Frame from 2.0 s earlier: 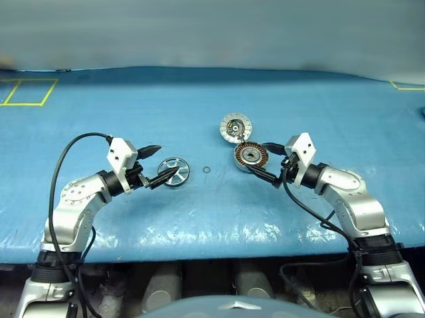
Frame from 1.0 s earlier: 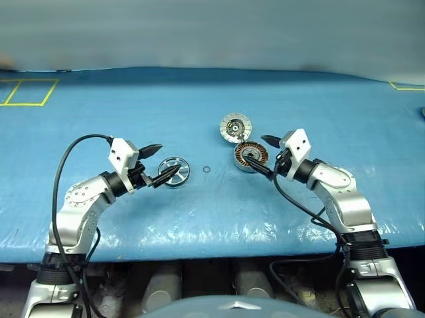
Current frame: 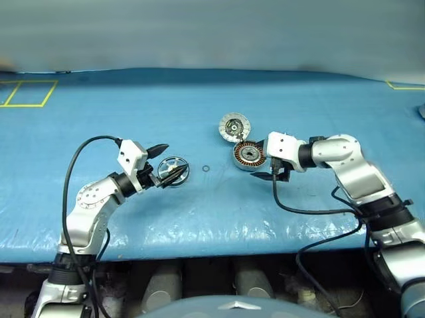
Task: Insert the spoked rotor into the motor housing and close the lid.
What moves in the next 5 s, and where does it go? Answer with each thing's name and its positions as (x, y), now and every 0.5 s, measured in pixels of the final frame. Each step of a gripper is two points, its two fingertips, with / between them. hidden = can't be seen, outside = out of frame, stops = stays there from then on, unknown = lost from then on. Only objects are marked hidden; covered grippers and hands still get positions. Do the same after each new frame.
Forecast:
motor housing with copper coils: (250, 157) (250, 157) (250, 157) (250, 157) (251, 157) (237, 171) (238, 180) (231, 182) stops
round silver motor lid: (236, 128) (236, 128) (236, 128) (236, 128) (236, 128) (224, 138) (227, 145) (230, 148) (236, 149) stops
left gripper: (169, 145)/(189, 164) (167, 150)/(187, 167) (163, 149)/(183, 166) (164, 148)/(185, 165) (163, 149)/(184, 165) (161, 151)/(183, 166) (161, 152)/(183, 167) (160, 154)/(182, 169) (162, 153)/(183, 170) (182, 148)/(197, 167) (205, 144)/(212, 166)
right gripper: (256, 144)/(250, 174) (256, 146)/(252, 176) (256, 146)/(252, 176) (260, 147)/(256, 178) (258, 149)/(254, 171) (244, 163)/(238, 187) (244, 171)/(239, 196) (234, 177)/(226, 209) (228, 158)/(220, 193) (235, 148)/(220, 175) (245, 149)/(225, 172)

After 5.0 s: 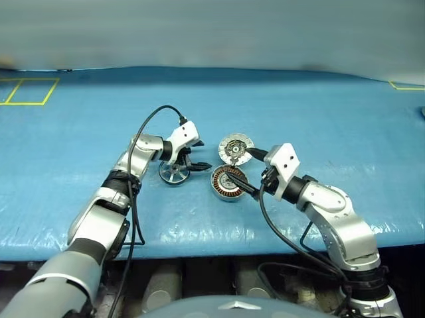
small metal washer: (207, 169) (207, 169) (206, 168) (206, 168) (206, 168) (206, 168) (206, 168) (207, 168) (197, 162) (210, 163) (223, 168)
spoked rotor: (174, 172) (174, 172) (173, 171) (171, 171) (170, 172) (171, 172) (171, 172) (171, 172) (160, 170) stops
left gripper: (205, 144)/(212, 166) (205, 152)/(209, 172) (205, 156)/(209, 167) (202, 157)/(204, 165) (203, 157)/(206, 171) (204, 160)/(206, 174) (207, 163)/(209, 173) (207, 164)/(209, 172) (196, 157)/(198, 165) (210, 159)/(211, 167) (224, 164)/(223, 172)
right gripper: (245, 149)/(225, 172) (248, 152)/(228, 174) (248, 170)/(232, 191) (255, 170)/(238, 191) (254, 170)/(238, 190) (253, 171)/(236, 191) (251, 172)/(235, 193) (252, 172)/(235, 193) (250, 172)/(234, 194) (248, 177)/(235, 199) (250, 180)/(236, 200)

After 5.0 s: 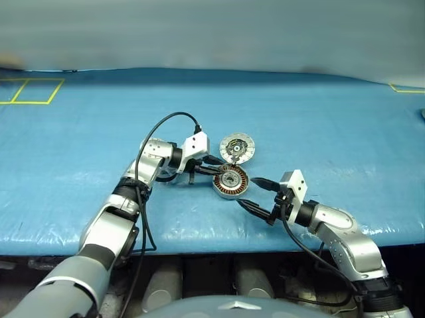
small metal washer: (223, 168) (230, 175) stops
left gripper: (224, 164)/(223, 172) (230, 170)/(229, 179) (231, 170)/(230, 180) (231, 165)/(230, 180) (232, 160)/(230, 180) (236, 164)/(234, 168) (236, 176)/(234, 180) (235, 175)/(233, 178) (207, 154)/(206, 156) (178, 158)/(177, 160) (162, 159)/(166, 170)
right gripper: (250, 180)/(236, 200) (253, 181)/(238, 200) (254, 180)/(238, 199) (254, 180)/(238, 198) (254, 179)/(238, 197) (254, 178)/(238, 197) (254, 177)/(237, 195) (255, 178)/(238, 197) (254, 176)/(237, 194) (244, 172)/(228, 194) (242, 173)/(227, 195)

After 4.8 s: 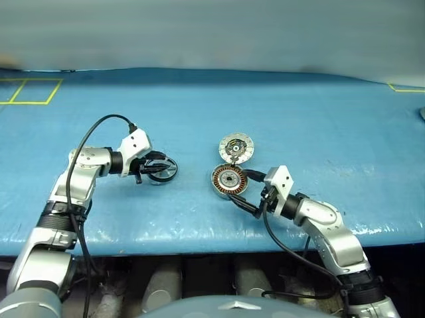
spoked rotor: (162, 170) (157, 170) (158, 172) (159, 174) (160, 173) (161, 171) (172, 171) (193, 162) (214, 154) (224, 157) (227, 165)
left gripper: (167, 156)/(170, 166) (155, 163)/(159, 175) (155, 166)/(159, 178) (155, 169)/(159, 179) (156, 168)/(160, 178) (157, 165)/(161, 177) (166, 165)/(169, 176) (188, 157)/(190, 169) (210, 148)/(210, 161) (220, 151)/(219, 164) (223, 158)/(221, 171)
right gripper: (241, 172)/(226, 193) (242, 175)/(228, 197) (243, 175)/(229, 197) (244, 174)/(229, 196) (245, 174)/(230, 195) (246, 173)/(230, 194) (247, 174)/(232, 195) (253, 172)/(236, 194) (259, 171)/(241, 192) (262, 171)/(242, 191) (265, 174)/(243, 192)

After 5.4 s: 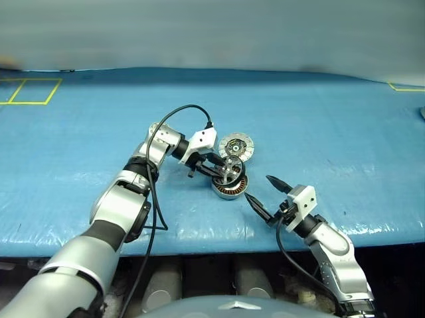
round silver motor lid: (236, 148) (236, 148) (236, 148) (236, 148) (236, 148) (236, 148) (236, 148) (234, 147) (229, 153) (225, 165) (222, 176)
left gripper: (225, 164)/(222, 176) (226, 163)/(223, 179) (229, 162)/(226, 181) (232, 170)/(229, 182) (232, 177)/(231, 180) (230, 176)/(228, 179) (218, 172)/(217, 174) (205, 173)/(205, 175) (199, 174)/(199, 176) (195, 174)/(195, 176) (194, 172)/(194, 174)
right gripper: (266, 176)/(244, 193) (268, 177)/(246, 194) (267, 174)/(246, 191) (265, 170)/(244, 188) (265, 172)/(244, 190) (265, 168)/(244, 186) (267, 157)/(255, 168) (257, 143)/(253, 151) (237, 143)/(232, 150) (226, 153)/(221, 159) (221, 162)/(214, 172)

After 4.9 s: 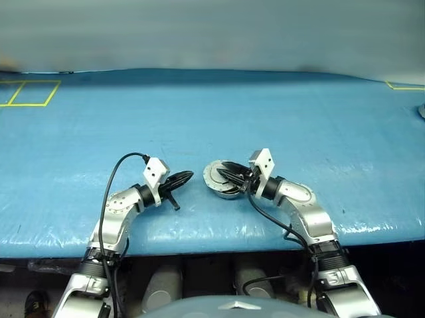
motor housing with copper coils: (228, 182) (228, 182) (228, 182) (230, 182) (230, 182) (230, 182) (230, 182) (230, 182) (233, 183) (236, 184) (239, 186)
round silver motor lid: (222, 176) (222, 176) (222, 176) (226, 174) (230, 178) (232, 179) (232, 178) (231, 178) (233, 179) (236, 181) (239, 182)
left gripper: (193, 172)/(193, 174) (195, 172)/(195, 174) (197, 172)/(197, 174) (196, 171)/(197, 173) (197, 172)/(197, 174) (196, 172)/(197, 174) (197, 173)/(197, 175) (206, 169)/(207, 172) (215, 171)/(215, 174) (220, 176)/(220, 179) (225, 178)/(225, 181)
right gripper: (222, 163)/(216, 170) (218, 156)/(203, 180) (222, 159)/(207, 182) (226, 159)/(214, 175) (228, 163)/(218, 182) (230, 164)/(219, 183) (229, 164)/(220, 184) (228, 163)/(219, 184) (230, 165)/(221, 184) (237, 165)/(226, 184) (246, 163)/(232, 182)

